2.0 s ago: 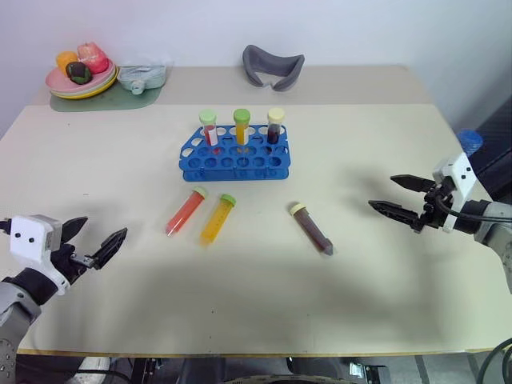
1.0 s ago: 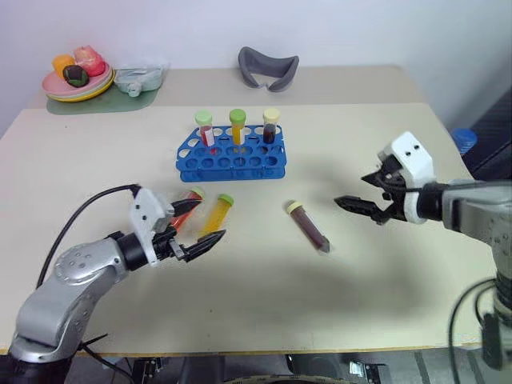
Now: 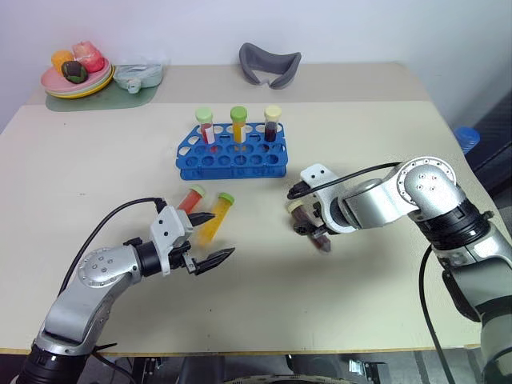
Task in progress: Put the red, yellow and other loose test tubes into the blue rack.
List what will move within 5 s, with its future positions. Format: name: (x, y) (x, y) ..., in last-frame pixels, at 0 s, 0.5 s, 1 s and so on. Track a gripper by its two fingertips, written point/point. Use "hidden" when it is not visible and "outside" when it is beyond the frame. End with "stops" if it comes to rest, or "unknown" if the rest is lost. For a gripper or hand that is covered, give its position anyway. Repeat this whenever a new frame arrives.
dark brown test tube with cream cap: (309, 227) (310, 226) (312, 224) (270, 122) (266, 134) (267, 136) (266, 143) (270, 150) stops
left gripper: (215, 215)/(235, 248) (215, 213)/(235, 246) (214, 213)/(234, 246) (187, 181)/(217, 204) (192, 167)/(225, 188) (199, 168)/(231, 189) (200, 171)/(232, 193) (200, 180)/(232, 200) (204, 190)/(239, 204) (201, 201)/(235, 218) (202, 205)/(230, 221)
right gripper: (317, 209)/(295, 228) (312, 210)/(295, 224) (310, 208)/(294, 217) (277, 104)/(255, 114) (274, 116)/(254, 121) (276, 120)/(256, 125) (277, 120)/(253, 127) (287, 111)/(254, 129) (287, 154)/(272, 197) (280, 186)/(273, 233) (277, 198)/(273, 248)

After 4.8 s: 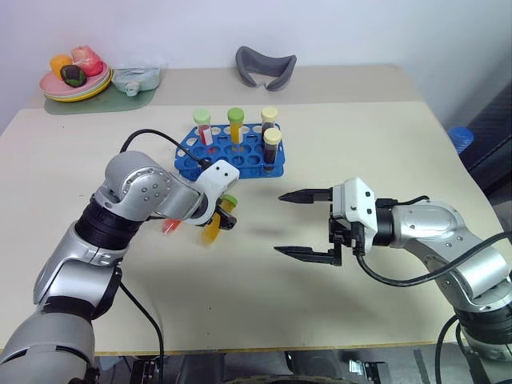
yellow test tube with green cap: (219, 220) (214, 218) (210, 212) (230, 159) (245, 130) (248, 136) (245, 139) (244, 144) (242, 149) stops
left gripper: (200, 205)/(233, 223) (204, 205)/(227, 217) (208, 199)/(221, 206) (224, 145)/(241, 150) (238, 117)/(257, 120) (243, 123)/(261, 128) (238, 124)/(257, 131) (229, 118)/(257, 127) (221, 112)/(256, 124) (184, 111)/(227, 124) (161, 152)/(195, 170)
right gripper: (278, 198)/(274, 247) (276, 199)/(271, 249) (274, 199)/(270, 249) (276, 189)/(264, 232) (279, 182)/(261, 221) (282, 182)/(262, 219) (282, 181)/(262, 218) (282, 181)/(262, 217) (282, 180)/(262, 216) (282, 179)/(262, 216) (274, 179)/(257, 216)

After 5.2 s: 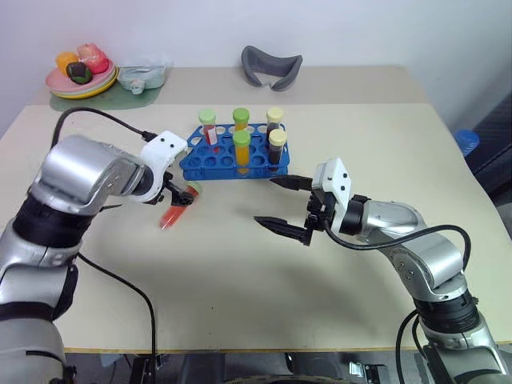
red test tube with pale green cap: (179, 206) (179, 206) (164, 173) (149, 139) (188, 130) (203, 135) (205, 140) stops
left gripper: (166, 178)/(193, 200) (171, 192)/(198, 210) (156, 159)/(179, 172) (141, 127)/(160, 134) (177, 117)/(197, 118) (194, 124)/(214, 123) (196, 129)/(216, 129) stops

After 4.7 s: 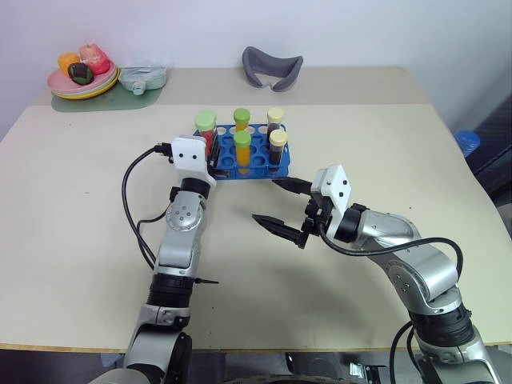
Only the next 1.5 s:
left gripper: (198, 131)/(217, 131) (198, 132)/(217, 132) (198, 136)/(217, 138) (176, 133)/(209, 140)

